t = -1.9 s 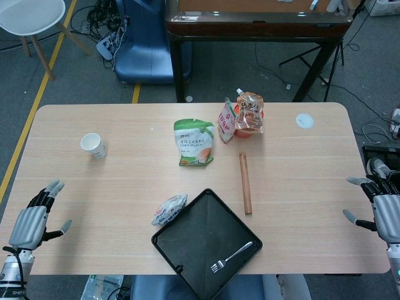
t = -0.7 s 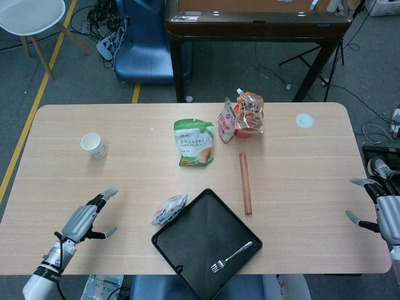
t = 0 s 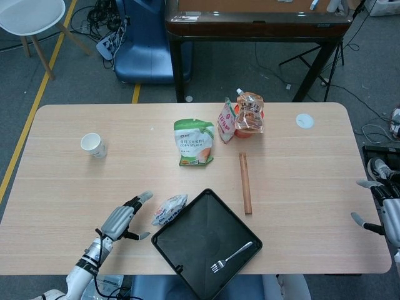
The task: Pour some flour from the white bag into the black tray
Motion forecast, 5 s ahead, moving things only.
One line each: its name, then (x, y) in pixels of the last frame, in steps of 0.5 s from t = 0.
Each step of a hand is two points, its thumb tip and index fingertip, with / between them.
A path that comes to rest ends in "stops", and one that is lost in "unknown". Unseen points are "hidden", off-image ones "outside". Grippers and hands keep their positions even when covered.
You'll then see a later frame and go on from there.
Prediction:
white flour bag: (170, 209) (170, 209) (170, 209) (170, 209) (173, 199) (182, 194) (186, 204) (187, 212) (182, 212) (176, 210) (179, 206)
left robot hand: (149, 233)/(151, 193) (161, 228)/(163, 189) (169, 225)/(169, 186) (171, 221)/(174, 193) (173, 209)/(175, 186) (173, 203)/(181, 179) (176, 206)/(185, 183) (178, 212)/(189, 190) (176, 215)/(188, 200) (172, 212)/(182, 199) (173, 208)/(181, 191)
right robot hand: (352, 213)/(356, 182) (356, 214)/(361, 183) (359, 215)/(366, 183) (361, 216)/(367, 183) (361, 214)/(368, 182) (359, 213)/(366, 181) (362, 215)/(369, 183) (363, 216)/(372, 185) stops

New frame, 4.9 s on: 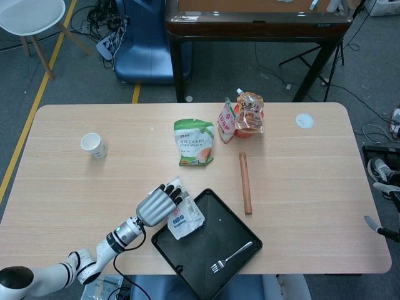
white flour bag: (179, 209) (180, 196) (176, 193) (173, 191) (170, 192) (172, 196) (179, 201) (182, 204) stops
left robot hand: (173, 210)/(182, 193) (173, 202)/(177, 183) (170, 201)/(173, 182) (168, 201)/(167, 182) (166, 202)/(166, 179) (168, 206)/(171, 178) (172, 213)/(178, 184) (174, 216)/(182, 186) (170, 211)/(177, 179) (144, 193)/(147, 160) (113, 196)/(112, 164)
right robot hand: (365, 216)/(374, 184) (364, 216)/(373, 184) (364, 216)/(373, 184) (363, 216)/(371, 184) (363, 216)/(371, 184) (363, 216)/(371, 184) (364, 216)/(372, 184) (365, 216)/(374, 184) (363, 215)/(372, 184) (359, 213)/(365, 182) (350, 213)/(353, 182)

